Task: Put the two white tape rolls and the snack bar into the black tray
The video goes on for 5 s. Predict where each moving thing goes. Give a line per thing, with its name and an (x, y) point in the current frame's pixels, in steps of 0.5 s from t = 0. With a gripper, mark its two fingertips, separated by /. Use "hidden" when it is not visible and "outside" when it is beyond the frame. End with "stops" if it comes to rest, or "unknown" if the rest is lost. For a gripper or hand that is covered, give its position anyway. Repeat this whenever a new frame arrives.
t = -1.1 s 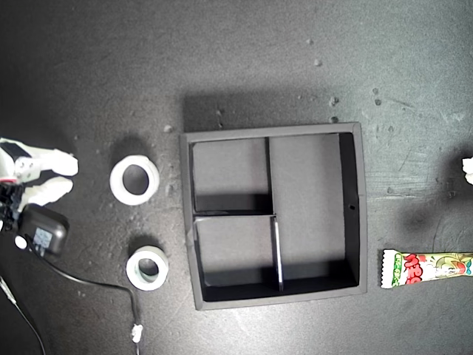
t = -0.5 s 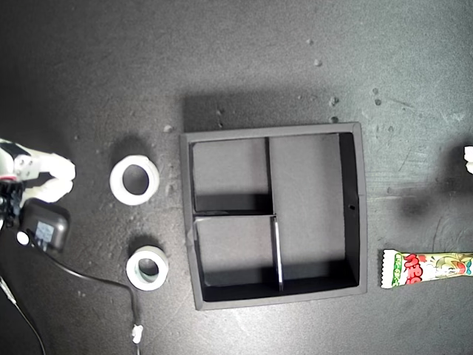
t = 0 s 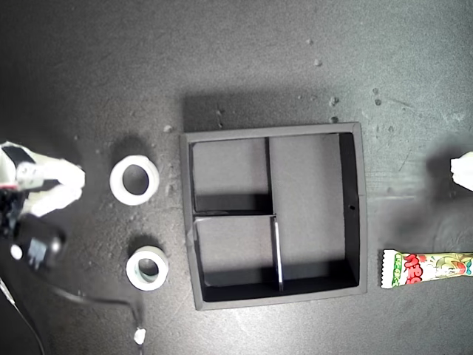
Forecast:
larger white tape roll: (135, 180) (135, 180) (135, 180) (134, 179) (140, 180) (179, 188) (226, 185) stops
colorful wrapped snack bar: (451, 266) (451, 266) (451, 266) (451, 266) (451, 266) (451, 266) (451, 266) (451, 266) (451, 266) (448, 251) (445, 232)
robot's left gripper: (80, 190)/(80, 190) (112, 210)/(124, 189) (109, 211)/(128, 195) (111, 201)/(130, 185) (125, 190)/(127, 188) (158, 204)/(160, 202) (214, 205)/(216, 203) (209, 200)/(218, 191) (211, 204)/(224, 189) (117, 290)/(129, 280) (135, 308)/(147, 301)
robot's right gripper: (453, 177)/(453, 175) (434, 180)/(434, 180) (436, 145)/(436, 145) (433, 191)/(434, 191) (451, 233)/(459, 232) (410, 329)/(380, 321) (452, 322)/(446, 279) (457, 322)/(453, 277) (454, 298)/(453, 257) (461, 277)/(461, 274) (427, 244)/(428, 242)

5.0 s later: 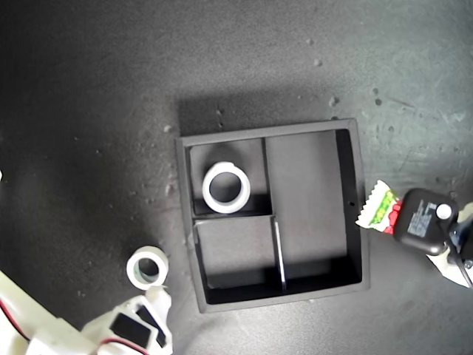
smaller white tape roll: (147, 268) (148, 267) (148, 267) (149, 267) (150, 268) (179, 266) (208, 264) (237, 262) (237, 264) stops
colorful wrapped snack bar: (445, 232) (409, 242) (374, 252) (338, 262) (324, 214) (322, 205) (320, 196) (319, 188) stops
robot's left gripper: (135, 308)/(147, 301) (127, 312)/(141, 302) (128, 299)/(140, 285) (131, 291)/(144, 276) (137, 282)/(143, 275) (143, 301)/(145, 299) (224, 292)/(226, 291) (226, 279)/(240, 267) (178, 294)/(179, 293) (66, 229)/(66, 228) (83, 216)/(83, 216)
robot's right gripper: (427, 244)/(428, 242) (382, 214)/(381, 212) (331, 267)/(329, 267) (337, 283)/(335, 283) (320, 234)/(318, 234) (329, 201)/(292, 187) (383, 224)/(382, 223) (415, 222)/(415, 221) outside outside (463, 193)/(463, 193)

